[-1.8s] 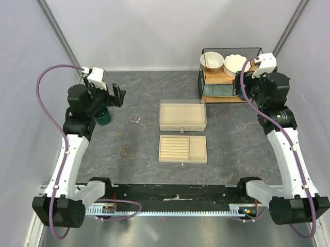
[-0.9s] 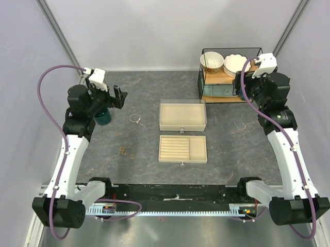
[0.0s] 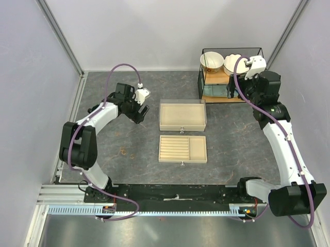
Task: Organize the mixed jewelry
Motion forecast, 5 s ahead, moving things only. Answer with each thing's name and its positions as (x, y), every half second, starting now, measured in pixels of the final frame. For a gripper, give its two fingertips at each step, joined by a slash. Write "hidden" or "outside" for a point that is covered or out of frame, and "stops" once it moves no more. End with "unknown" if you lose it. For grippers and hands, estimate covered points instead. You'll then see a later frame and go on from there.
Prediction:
robot's left gripper: (133, 111)/(143, 119) (133, 115)/(141, 122) (136, 119)/(141, 124) (140, 121)/(141, 122) (139, 123)/(140, 124) (140, 115)/(140, 116) (174, 134)/(174, 134) (193, 145)/(193, 146) (199, 152)/(199, 152) (198, 153)/(198, 153) (197, 149)/(198, 156)
robot's right gripper: (228, 85)/(247, 82) (227, 88)/(246, 84) (227, 88)/(246, 85) (227, 88)/(246, 85) (227, 89)/(246, 85) (227, 89)/(246, 85) (231, 86)/(250, 83) (236, 88)/(256, 85) (238, 88)/(258, 85) stops

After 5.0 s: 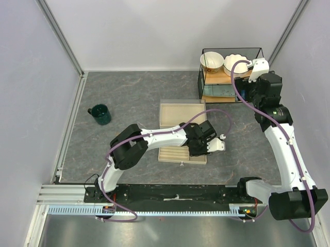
robot's left gripper: (197, 149)/(198, 156) (199, 135)/(200, 146) (155, 111)/(161, 122) (114, 124)/(122, 130) (115, 132)/(120, 134) (119, 133)/(123, 134) (117, 131)/(120, 132) (111, 131)/(114, 131) (114, 131)/(118, 132) (118, 133)/(121, 134) (118, 133)/(121, 134)
robot's right gripper: (239, 89)/(260, 85) (239, 89)/(260, 85) (232, 93)/(251, 89) (219, 97)/(236, 92) (217, 97)/(234, 92) (217, 97)/(234, 92) (218, 98)/(236, 92) stops

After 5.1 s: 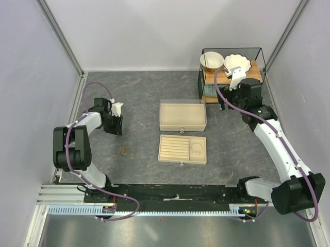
small gold ring: hidden (118, 134) (118, 132) hidden hidden hidden (169, 128) (172, 131) (174, 134) hidden hidden
robot's left gripper: (118, 133)/(121, 134) (119, 132)/(122, 133) (120, 130)/(121, 130) (121, 132)/(121, 132) (132, 132)/(132, 132) (149, 137)/(149, 137) (167, 129)/(167, 129) (174, 129)/(174, 129) (172, 136)/(172, 136) (172, 138)/(172, 138) (172, 140)/(172, 140)
robot's right gripper: (220, 100)/(237, 94) (220, 100)/(238, 94) (220, 100)/(238, 94) (220, 100)/(238, 94) (220, 101)/(237, 95) (220, 101)/(237, 96) (203, 107)/(215, 97) (190, 121)/(195, 107) (189, 132)/(189, 118) (177, 141)/(175, 130) (175, 141)/(173, 132)

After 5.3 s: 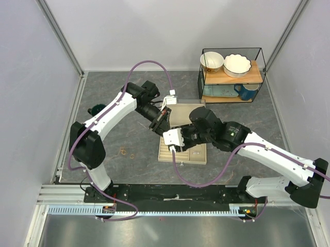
robot's left gripper: (173, 140)/(173, 140) (173, 141)/(173, 141) (173, 141)/(173, 141) (173, 142)/(173, 143) (173, 142)/(173, 143) (170, 136)/(169, 137) (159, 122)/(159, 124) (150, 118)/(151, 119) (149, 120)/(150, 121) (149, 121)/(150, 122) (149, 124)/(150, 124)
robot's right gripper: (174, 142)/(172, 134) (174, 143)/(172, 136) (173, 142)/(173, 138) (173, 141)/(173, 141) (174, 141)/(174, 141) (175, 141)/(175, 141) (174, 139)/(174, 139) (179, 138)/(179, 138) (183, 139)/(183, 139) stops

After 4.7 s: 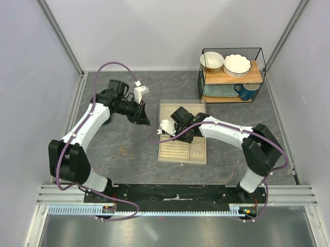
robot's left gripper: (149, 123)/(150, 123) (149, 124)/(150, 124) (149, 124)/(150, 125) (149, 124)/(150, 125) (148, 124)/(149, 125) (148, 126)/(149, 127) (146, 127)/(147, 128) (146, 127)/(147, 128) (145, 127)/(146, 128) (142, 129)/(143, 130) (129, 144)/(132, 149)
robot's right gripper: (184, 140)/(184, 140) (184, 141)/(184, 141) (184, 142)/(184, 142) (184, 142)/(184, 142) (184, 143)/(184, 143) (184, 143)/(184, 143) (183, 143)/(183, 143) (184, 143)/(184, 143) (185, 146)/(186, 141) (183, 140)/(184, 135) (181, 138)/(182, 133)

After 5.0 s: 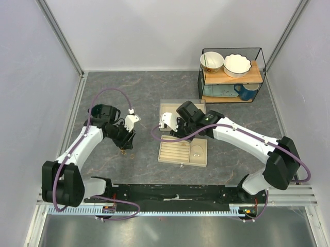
robot's left gripper: (129, 143)/(132, 147) (129, 151)/(131, 155) (132, 154)/(131, 159) (132, 156)/(132, 159) stops

